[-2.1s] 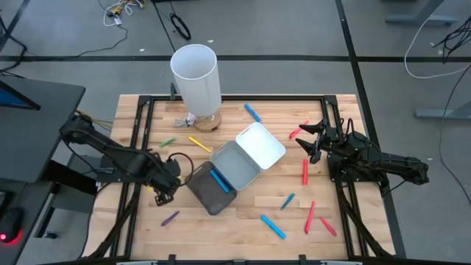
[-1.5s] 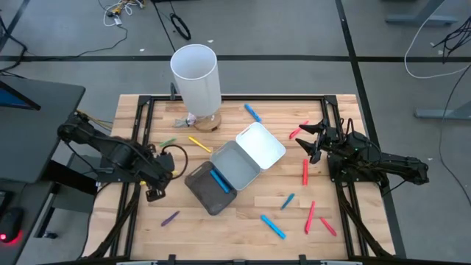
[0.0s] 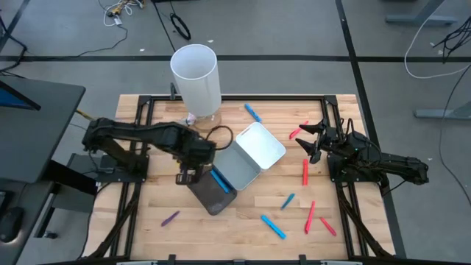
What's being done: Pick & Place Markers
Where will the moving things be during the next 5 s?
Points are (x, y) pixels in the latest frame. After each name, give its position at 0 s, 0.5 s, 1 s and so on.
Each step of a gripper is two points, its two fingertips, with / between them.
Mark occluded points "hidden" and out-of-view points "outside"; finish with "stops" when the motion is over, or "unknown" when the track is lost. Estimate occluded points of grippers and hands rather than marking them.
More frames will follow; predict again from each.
robot's left gripper: (194, 163)/(194, 164) (215, 157)/(215, 159) (229, 157)/(228, 158) (227, 157)/(227, 158) (229, 165)/(228, 166) (230, 168)/(229, 169) (231, 170)/(230, 171) (231, 170)/(229, 172) (231, 169)/(228, 171) (236, 161)/(228, 168) (238, 157)/(232, 166)

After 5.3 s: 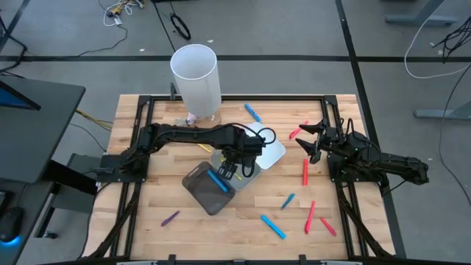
robot's left gripper: (237, 156)/(232, 166) (235, 154)/(234, 165) (233, 156)/(231, 167) (225, 151)/(220, 162) (218, 143)/(211, 153) (211, 141)/(203, 150) (209, 140)/(202, 149) (208, 145)/(201, 152) stops

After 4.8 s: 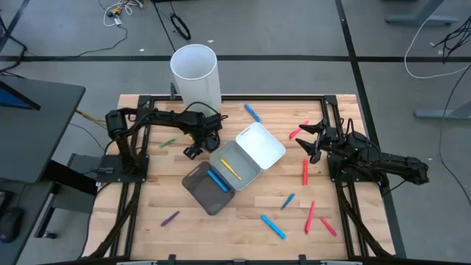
robot's left gripper: (208, 145)/(202, 152) (206, 148)/(202, 153) (204, 152)/(203, 153) (201, 152)/(200, 153) (202, 150)/(201, 151) (197, 145)/(196, 146) (184, 146)/(184, 147) (183, 150)/(182, 151) (194, 151)/(194, 152) (211, 149)/(210, 150) (227, 151)/(226, 152)

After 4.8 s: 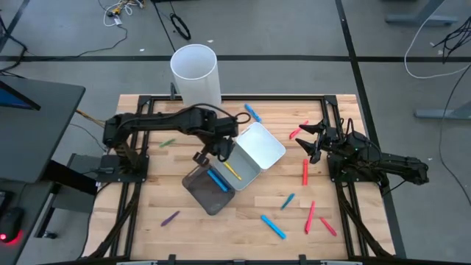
robot's left gripper: (220, 150)/(220, 151) (235, 153)/(234, 154) (235, 159)/(234, 160) (239, 163)/(238, 163) (240, 169)/(240, 170) (241, 173)/(241, 174) (243, 170)/(237, 177) (244, 169)/(237, 177) (243, 161)/(236, 170) (238, 149)/(235, 160) (230, 145)/(234, 155)

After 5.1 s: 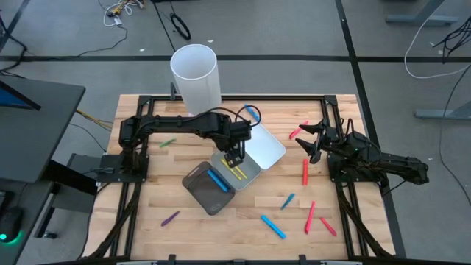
robot's left gripper: (228, 146)/(233, 155) (216, 145)/(223, 154) (206, 158)/(213, 167) (190, 174)/(198, 182) (179, 188)/(187, 197) (166, 196)/(174, 204) (162, 199)/(170, 207) (163, 206)/(171, 214) (166, 210)/(174, 218) (168, 214)/(175, 222) (170, 215)/(176, 222)

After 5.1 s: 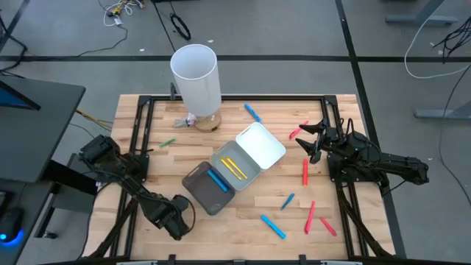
purple marker: hidden hidden hidden hidden hidden hidden hidden (257, 161) (251, 142) (246, 134) (245, 135)
robot's left gripper: (171, 216)/(175, 222) (173, 220)/(174, 221) (176, 221)/(177, 223) (186, 220)/(187, 222) (211, 210)/(212, 212) (229, 191)/(231, 192) (248, 172)/(249, 173) (258, 162)/(259, 163) (251, 140)/(252, 142) (247, 130)/(247, 132) (246, 135)/(246, 138)
robot's right gripper: (295, 138)/(299, 126) (295, 138)/(299, 126) (295, 138)/(299, 126) (295, 138)/(299, 126) (295, 138)/(299, 126) (295, 138)/(299, 126) (296, 137)/(298, 127) (304, 132)/(303, 122) (289, 127)/(286, 114) (266, 139)/(261, 120) (243, 150)/(240, 130)

